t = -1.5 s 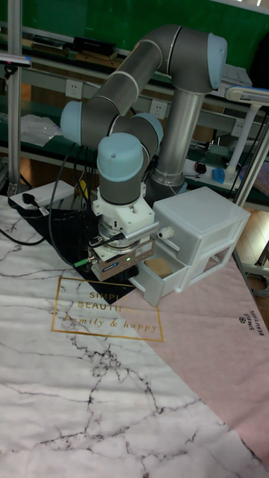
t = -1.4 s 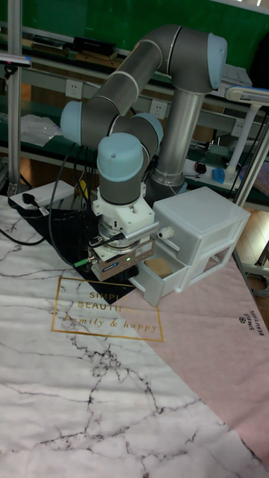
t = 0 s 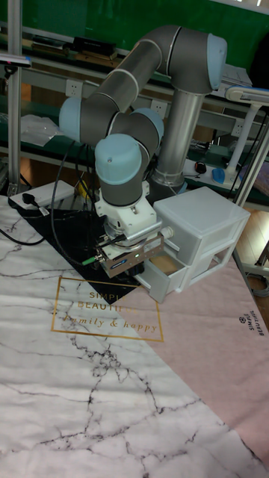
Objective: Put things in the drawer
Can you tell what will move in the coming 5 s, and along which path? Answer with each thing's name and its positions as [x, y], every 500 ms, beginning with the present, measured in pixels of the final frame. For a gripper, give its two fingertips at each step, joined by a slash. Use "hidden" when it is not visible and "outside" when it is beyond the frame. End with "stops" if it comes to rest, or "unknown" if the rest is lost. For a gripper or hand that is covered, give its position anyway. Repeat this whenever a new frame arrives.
translucent white drawer with black knob: [174, 263] [174, 263] [174, 263] [174, 263] [176, 262] [179, 260] [182, 259] [184, 257] [187, 256] stops
tan block: [164, 265] [164, 265] [164, 265] [164, 265] [166, 264] [169, 263] [171, 261] [174, 260] [176, 259] stops
robot gripper: [130, 275]/[135, 272] [128, 276]/[134, 274] [127, 278]/[132, 276] [125, 280]/[130, 278] [126, 280]/[132, 277] [130, 278]/[135, 276] [134, 276]/[140, 273] [138, 274]/[143, 271] [142, 271]/[147, 269] [139, 274]/[145, 272] [133, 280]/[139, 277]

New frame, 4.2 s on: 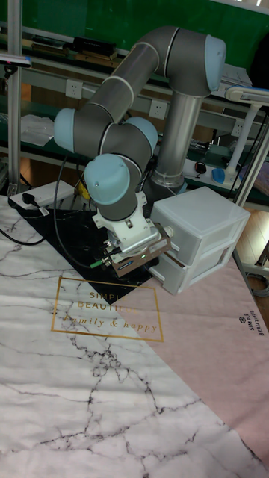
translucent white drawer with black knob: [187, 255] [187, 255] [187, 255] [187, 255] [187, 255] [188, 255] [189, 254] [191, 254] [192, 253] stops
robot gripper: [142, 271]/[148, 268] [137, 276]/[142, 274] [131, 282]/[136, 279] [133, 278]/[138, 276] [136, 273]/[141, 270] [137, 269]/[143, 267] [139, 266]/[144, 263] [138, 265]/[144, 263] [135, 270]/[140, 268] [131, 275]/[137, 273] [119, 295]/[125, 294]

